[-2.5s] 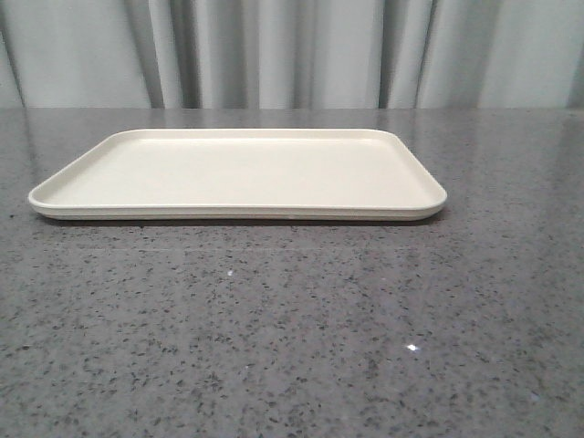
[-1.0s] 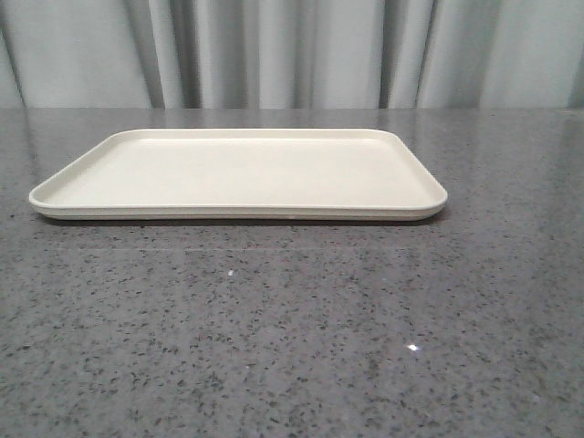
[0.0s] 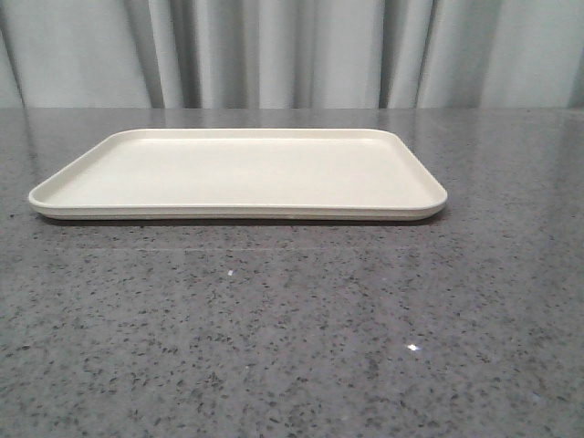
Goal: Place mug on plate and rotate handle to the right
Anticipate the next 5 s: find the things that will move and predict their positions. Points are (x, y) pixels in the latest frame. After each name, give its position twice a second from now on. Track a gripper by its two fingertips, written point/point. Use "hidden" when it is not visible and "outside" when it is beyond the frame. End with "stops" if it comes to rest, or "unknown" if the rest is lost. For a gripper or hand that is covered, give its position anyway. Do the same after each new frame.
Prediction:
white smiley mug with black handle: hidden hidden hidden hidden hidden hidden hidden hidden (216, 43) (228, 106) (229, 119)
left gripper: outside outside outside outside outside outside outside outside outside (198, 81)/(185, 78) (200, 95)/(187, 91)

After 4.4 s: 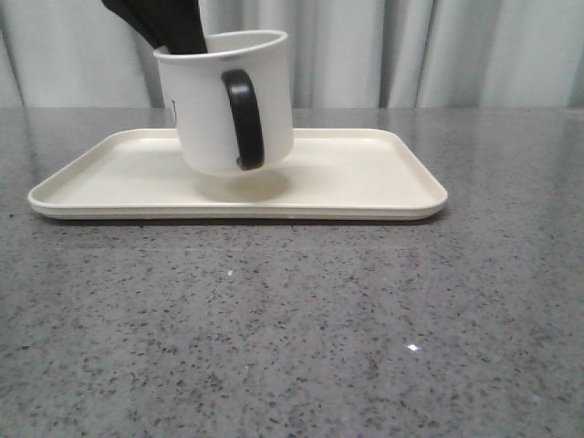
white smiley mug with black handle: (228, 103) (229, 116) (230, 129) (233, 135) (236, 136) stops
left gripper: (198, 78)/(184, 75) (200, 93)/(186, 88) (202, 107)/(188, 102) (207, 112)/(189, 108) (215, 112)/(189, 109) (222, 112)/(190, 109) outside outside outside outside outside

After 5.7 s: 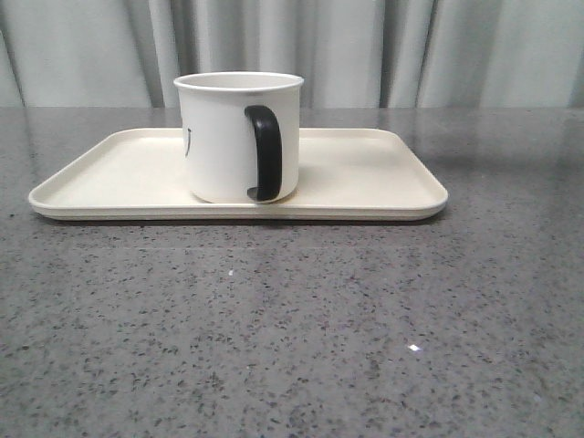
white smiley mug with black handle: (240, 137) (240, 137) (240, 137) (240, 137) (240, 137) (247, 137) (249, 94) (248, 39) (254, 44) (260, 50) (260, 54)
right gripper: outside outside outside (240, 75)/(272, 74) (238, 99)/(273, 95) (245, 97)/(266, 93) outside outside outside outside (243, 17)/(254, 13)

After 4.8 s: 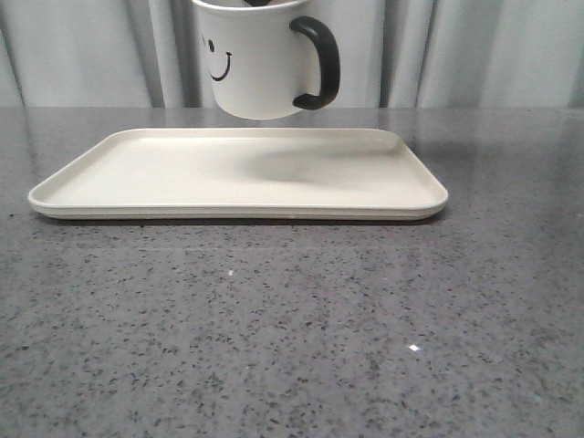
white smiley mug with black handle: (264, 54) (255, 55) (247, 55) (235, 51) (238, 53) (254, 60) (259, 66) (258, 82) (247, 76) (235, 75) (227, 78)
right gripper: (246, 17)/(257, 13) (239, 17)/(250, 12) (231, 16)/(242, 11) (220, 11)/(231, 6) (222, 12)/(233, 7) (238, 24)/(249, 19) (242, 31)/(253, 26) (242, 47)/(253, 42) (233, 39)/(244, 34) (221, 35)/(232, 30) (212, 36)/(224, 31)

